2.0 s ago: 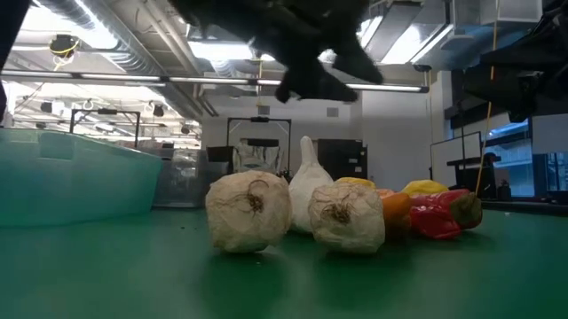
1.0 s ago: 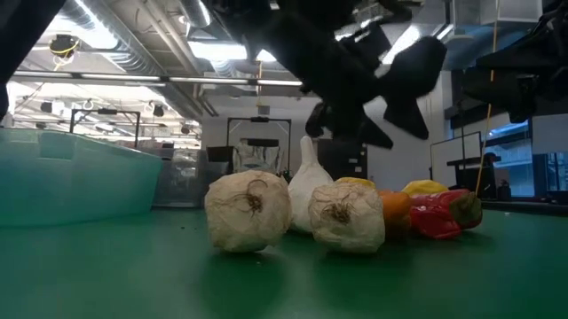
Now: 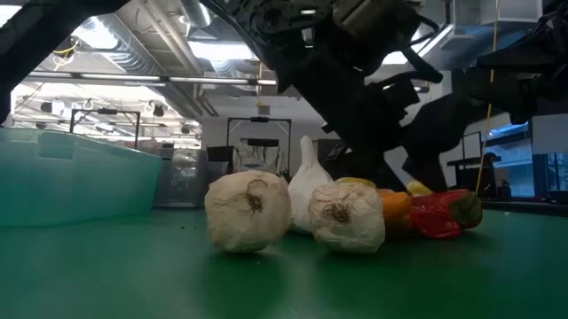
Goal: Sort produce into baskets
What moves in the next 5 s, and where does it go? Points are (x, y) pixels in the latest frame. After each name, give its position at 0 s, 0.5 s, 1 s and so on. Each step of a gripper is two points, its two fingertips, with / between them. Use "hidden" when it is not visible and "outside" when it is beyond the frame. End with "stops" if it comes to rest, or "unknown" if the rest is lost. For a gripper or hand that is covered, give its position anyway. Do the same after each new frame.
red pepper with green stem: hidden hidden hidden (382, 202) (383, 203) (384, 203) (384, 204) (384, 204) (384, 203) hidden (364, 177)
yellow lemon: (354, 194) (349, 194) (343, 194) (339, 194) (339, 194) (339, 194) (339, 194) (339, 194) (339, 194) hidden hidden
long-stemmed white garlic: (311, 195) (307, 195) (302, 194) (298, 194) stops
orange pepper: (387, 211) (392, 211) (397, 210) stops
glossy red pepper: (441, 214) (439, 217) (437, 221) stops
robot's left gripper: (412, 196)/(446, 191) (410, 200)/(443, 196) (411, 203)/(428, 201) (421, 189)/(428, 188) (432, 172)/(432, 172) (417, 182)/(423, 182) (399, 174)/(429, 172) (385, 181)/(416, 179) (388, 206)/(420, 206) (396, 216)/(412, 216) (402, 209)/(409, 209)

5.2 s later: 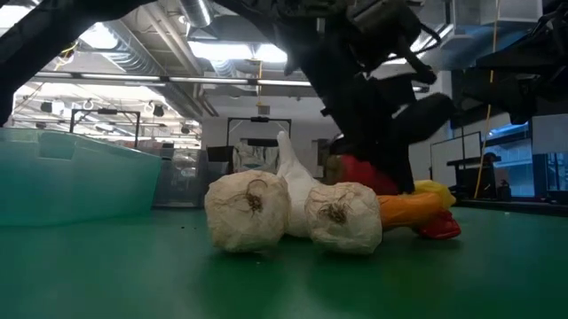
red pepper with green stem: (364, 177) (308, 110) (232, 103) (194, 130) (180, 183) (180, 194) stops
robot's left gripper: (405, 189)/(411, 188) (343, 115)/(348, 115) (260, 120)/(264, 120) (212, 143)/(218, 142) (202, 148)/(214, 149) (271, 98)/(280, 89) (319, 81)/(321, 68) (337, 76)/(340, 62) (319, 94)/(332, 90) (318, 154)/(333, 157) (317, 190)/(332, 195)

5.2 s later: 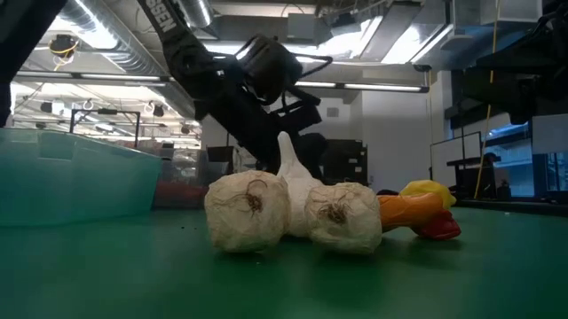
yellow lemon: hidden hidden (282, 130) (176, 88) (76, 108) (2, 113) hidden hidden hidden hidden hidden
robot's left gripper: (318, 197)/(332, 200) (324, 193)/(335, 194) (300, 121)/(309, 114) (175, 94)/(187, 87) (75, 114)/(93, 111) outside/(2, 110) outside outside outside (171, 59)/(185, 38) (295, 82)/(300, 65)

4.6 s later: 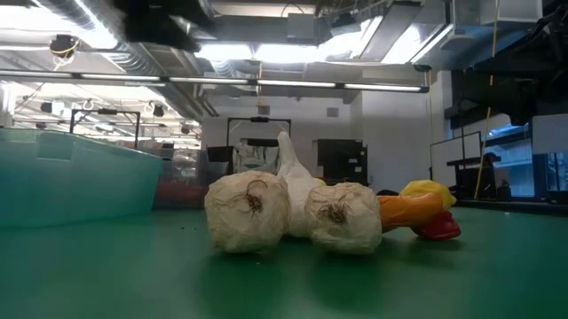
yellow lemon: (312, 194) (312, 194) (312, 194) (312, 194) (312, 194) (312, 194) (317, 184) (232, 142) (125, 93) (39, 82) (5, 102)
robot's left gripper: (206, 52)/(218, 32) (304, 99)/(308, 83) (323, 147)/(314, 147) (328, 141)/(313, 137) (332, 182)/(316, 181) (320, 200)/(304, 199) (320, 198)/(311, 196) (302, 134)/(301, 117) (153, 92)/(159, 77) (19, 88)/(36, 80) outside

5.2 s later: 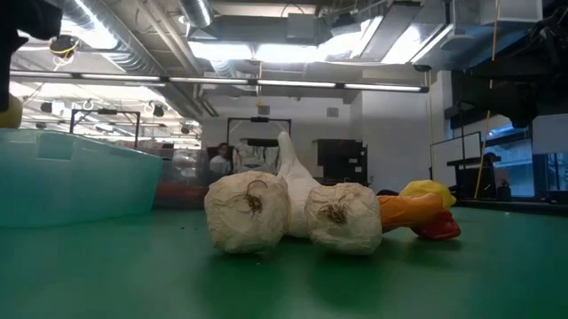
yellow lemon: (428, 196) (428, 196) (428, 196) (428, 196) (428, 196) (428, 196) (427, 196) (426, 196) (425, 196) (424, 196) (415, 155)
robot's left gripper: outside outside (52, 107)/(71, 87) (261, 47)/(271, 25) (354, 94)/(364, 78) (411, 124)/(425, 115) (421, 163)/(437, 159) (423, 186)/(440, 184) (421, 195)/(436, 195) (422, 199)/(435, 196) (425, 176)/(438, 169)

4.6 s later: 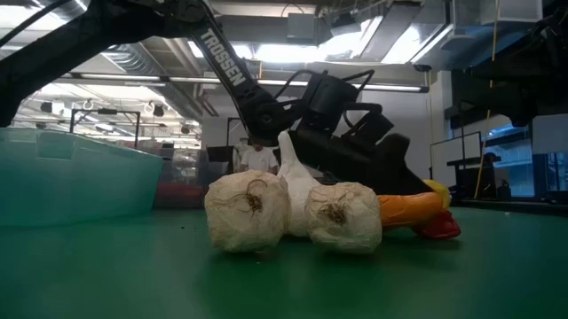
yellow lemon: (424, 196) (413, 145) (332, 28) hidden hidden (21, 34) hidden hidden hidden hidden hidden
robot's left gripper: (423, 199)/(436, 195) (418, 161)/(430, 152) (337, 24)/outside outside outside outside outside outside outside (105, 47)/(120, 10) (239, 61)/(260, 41)

